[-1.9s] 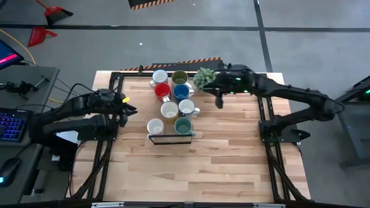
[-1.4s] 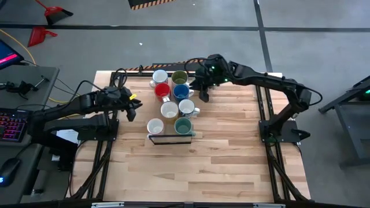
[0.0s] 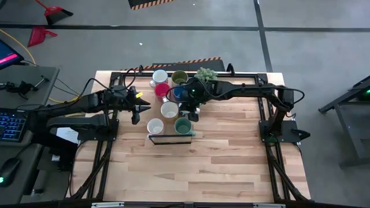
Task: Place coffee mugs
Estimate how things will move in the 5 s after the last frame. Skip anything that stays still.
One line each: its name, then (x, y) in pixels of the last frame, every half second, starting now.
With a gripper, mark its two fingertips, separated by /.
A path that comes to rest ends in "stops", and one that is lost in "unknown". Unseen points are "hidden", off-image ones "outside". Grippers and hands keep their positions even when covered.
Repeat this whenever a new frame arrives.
blue and white patterned mug: (187, 109) (187, 109) (187, 109) (187, 109) (187, 109) (187, 109) (187, 109) (187, 109) (199, 112) (218, 119) (233, 123)
robot's right gripper: (179, 110)/(179, 109) (178, 110)/(178, 109) (177, 109)/(177, 109) (176, 109)/(176, 108) (177, 110)/(177, 110) (175, 110)/(175, 110) (174, 109)/(174, 108) (193, 104)/(193, 103) (191, 104)/(191, 103) (191, 105)/(191, 104) (215, 99)/(215, 99)

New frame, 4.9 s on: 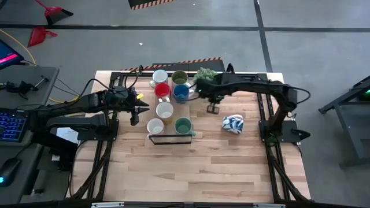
blue and white patterned mug: (233, 124) (234, 120) (235, 115) (236, 111) (234, 111) (234, 111) (233, 112) (233, 112) (232, 116) (230, 122) (224, 123)
robot's right gripper: (211, 100)/(211, 99) (240, 103)/(240, 103) (245, 110)/(245, 110) (245, 112)/(245, 112) (247, 109)/(247, 109) (251, 105)/(251, 105) (247, 97)/(247, 97) (239, 95)/(239, 95) (235, 102)/(235, 102) (240, 110)/(240, 110) (232, 118)/(232, 118)

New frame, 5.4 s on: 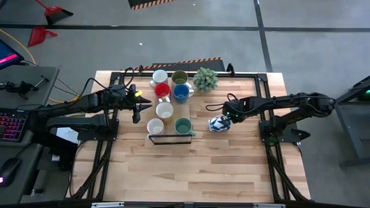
robot's right gripper: (232, 119)/(232, 119) (241, 119)/(241, 119) (241, 121)/(241, 121) (236, 123)/(236, 123) (233, 120)/(233, 120) (234, 115)/(234, 115) (235, 113)/(235, 113) (225, 115)/(225, 115) (227, 118)/(230, 115) (233, 111)/(238, 108) (227, 120)/(231, 118)

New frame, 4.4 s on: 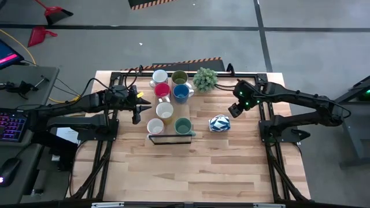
blue and white patterned mug: (219, 124) (219, 124) (219, 124) (219, 123) (217, 118) (219, 101) (215, 92) (207, 92) (205, 101) (201, 103) (204, 110)
robot's left gripper: (151, 104)/(151, 106) (150, 104)/(151, 107) (150, 104)/(151, 107) (150, 104)/(151, 107) (150, 104)/(151, 107) (150, 104)/(151, 107) (150, 104)/(151, 107) (140, 105)/(140, 108) (131, 111)/(131, 115) stops
robot's right gripper: (231, 111)/(235, 108) (232, 117)/(237, 114) (226, 123)/(229, 122) (220, 125)/(223, 124) (216, 123)/(216, 123) (222, 105)/(223, 105) (220, 94)/(220, 94) (207, 98)/(207, 98) (201, 105)/(201, 105) (193, 108)/(193, 108) (201, 111)/(201, 111)

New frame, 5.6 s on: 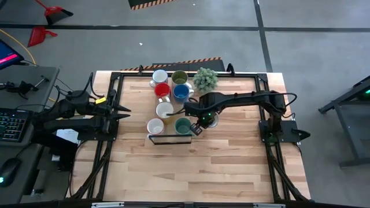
blue and white patterned mug: (210, 120) (211, 120) (208, 119) (205, 119) (204, 119) (204, 119) (204, 119) (204, 119) (203, 117) (200, 104) (196, 103)
robot's right gripper: (204, 125)/(204, 125) (206, 128)/(206, 128) (203, 126)/(204, 125) (201, 125)/(203, 123) (201, 118)/(204, 116) (205, 109)/(208, 106) (207, 113)/(210, 110) (206, 116)/(209, 114) (206, 116)/(206, 116) (205, 101)/(205, 101) (199, 100)/(199, 100)

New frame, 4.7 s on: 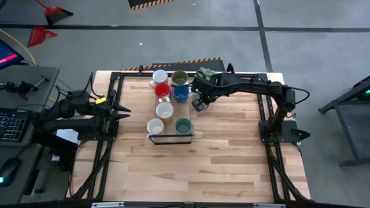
blue and white patterned mug: (200, 103) (193, 103) (188, 107) (185, 108) (184, 111) stops
robot's right gripper: (204, 99)/(204, 99) (196, 100)/(196, 100) (190, 103)/(190, 103) (189, 104)/(189, 104) (187, 107)/(187, 107) (186, 108)/(186, 108) (186, 108)/(186, 108) (185, 109)/(185, 109) (185, 110)/(186, 108) (183, 109)/(185, 106) (196, 96)/(198, 92)

